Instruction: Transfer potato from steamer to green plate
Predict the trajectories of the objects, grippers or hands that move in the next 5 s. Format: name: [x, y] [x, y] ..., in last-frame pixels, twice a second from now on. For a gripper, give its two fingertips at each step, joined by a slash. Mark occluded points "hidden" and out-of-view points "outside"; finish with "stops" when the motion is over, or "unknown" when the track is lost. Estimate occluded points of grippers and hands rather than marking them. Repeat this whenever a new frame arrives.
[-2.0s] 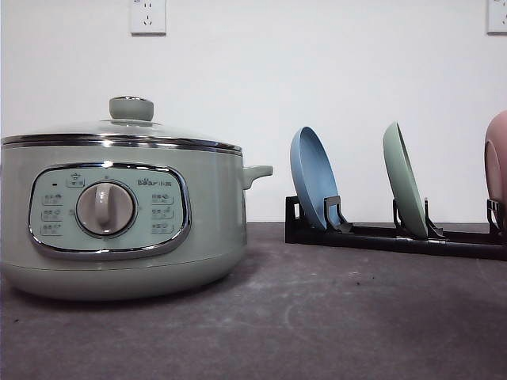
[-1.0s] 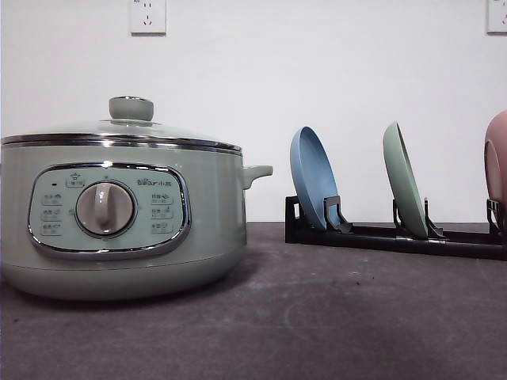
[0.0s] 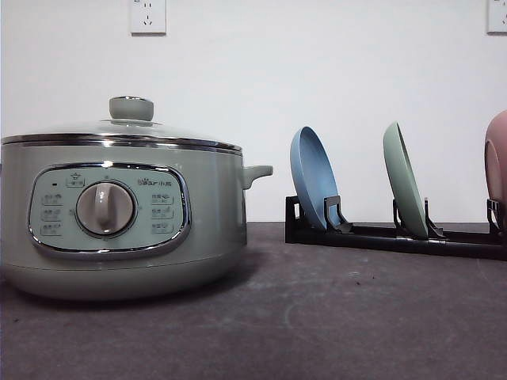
green plate: [406, 180] [406, 180] [406, 180] [406, 180] [406, 180] [406, 180] [405, 180] [403, 175] [395, 119] [386, 60] [409, 92]
robot's right gripper: outside outside outside outside/[441, 12] [375, 90]/[408, 104] [373, 129]/[392, 138] [381, 137]/[382, 137] [373, 133]/[374, 133] [371, 74]/[371, 74] outside [381, 4]/[382, 5]

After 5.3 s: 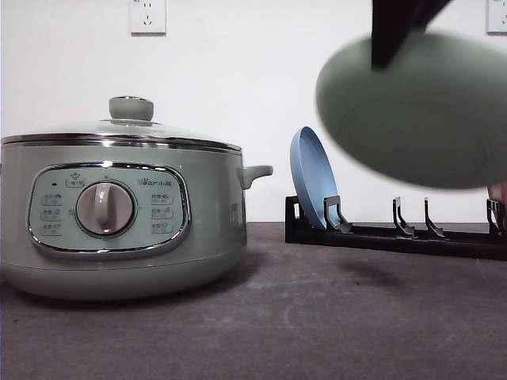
green plate: [421, 109] [408, 199] [385, 271] [386, 297] [388, 310] stops
robot's left gripper: outside outside outside outside outside outside outside outside [110, 79]/[151, 65] [119, 120]/[160, 112] [124, 125]/[151, 120]
robot's right gripper: [368, 79]/[368, 79] [361, 201]/[361, 201] [327, 297]/[327, 297] [333, 363]/[353, 325] [289, 196]/[318, 186] outside outside outside outside stops

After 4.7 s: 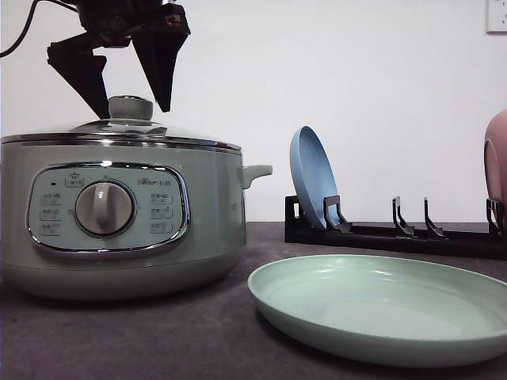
glass steamer lid: [123, 130] [123, 130] [123, 130] [117, 110] [81, 80] [6, 54] stops
robot's left gripper: [121, 126]/[160, 118] [127, 125]/[147, 121] [135, 122]/[135, 122] [135, 99]/[135, 99] [76, 55]/[76, 55] outside outside stops
robot's right gripper: outside outside outside outside outside outside outside/[259, 20] [149, 65]/[184, 89] [109, 158]/[154, 169] [103, 186]/[149, 193] [95, 207]/[143, 213]

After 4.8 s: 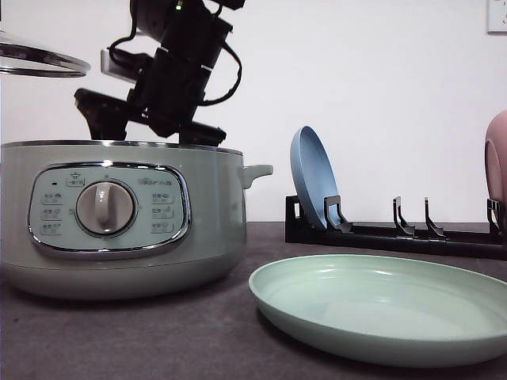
glass steamer lid: [2, 53] [2, 53] [5, 52] [23, 46] [63, 37] [87, 33] [94, 32] [106, 30] [119, 28] [122, 63] [125, 102]
orange-brown potato: hidden hidden hidden [247, 31] [341, 60] [378, 161] [386, 276] [382, 278] [379, 280] stops
robot's left gripper: outside outside outside outside [70, 13]/[70, 13] [91, 9]/[91, 9] [98, 7]/[98, 7] [106, 5]/[106, 5] [122, 2]/[122, 2] [136, 52]/[136, 52] [141, 85]/[141, 85]
robot's right gripper: [97, 188]/[144, 196] [110, 212]/[125, 214] [128, 139]/[134, 140] [216, 10]/[220, 13] [322, 59]/[326, 61] [340, 186]/[343, 187] [349, 273]/[353, 273] [328, 266]/[371, 271] [338, 107]/[381, 122] [379, 8]/[424, 29] [386, 6]/[431, 25]

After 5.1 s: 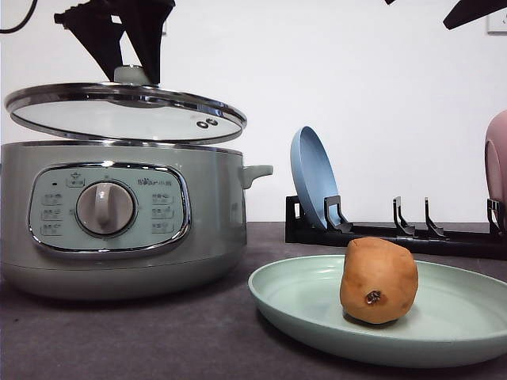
glass steamer lid: [126, 109] [125, 118] [123, 127] stops
robot's left gripper: [142, 90]/[142, 90] [147, 107]/[147, 107] [140, 119]/[140, 119] [130, 123]/[137, 122] [105, 102]/[141, 97] outside outside outside outside outside outside
robot's right gripper: [386, 6]/[431, 25] [386, 6]/[431, 25] [386, 6]/[431, 25] [386, 6]/[431, 25] [386, 6]/[431, 25] [378, 4]/[420, 28] outside/[402, 34] [389, 16]/[389, 16] stops

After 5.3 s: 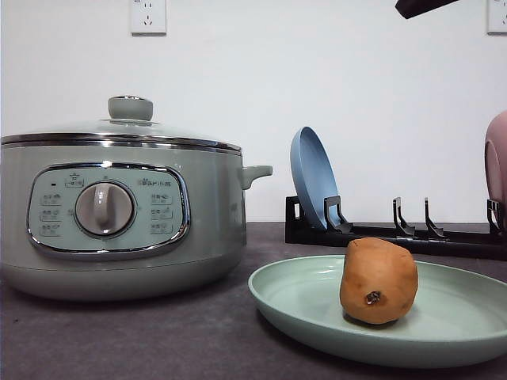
robot's right gripper: [389, 16]/[389, 16] [389, 16]/[389, 16] [389, 16]/[389, 16] [384, 10]/[384, 10] [385, 8]/[385, 8] outside outside outside outside stops

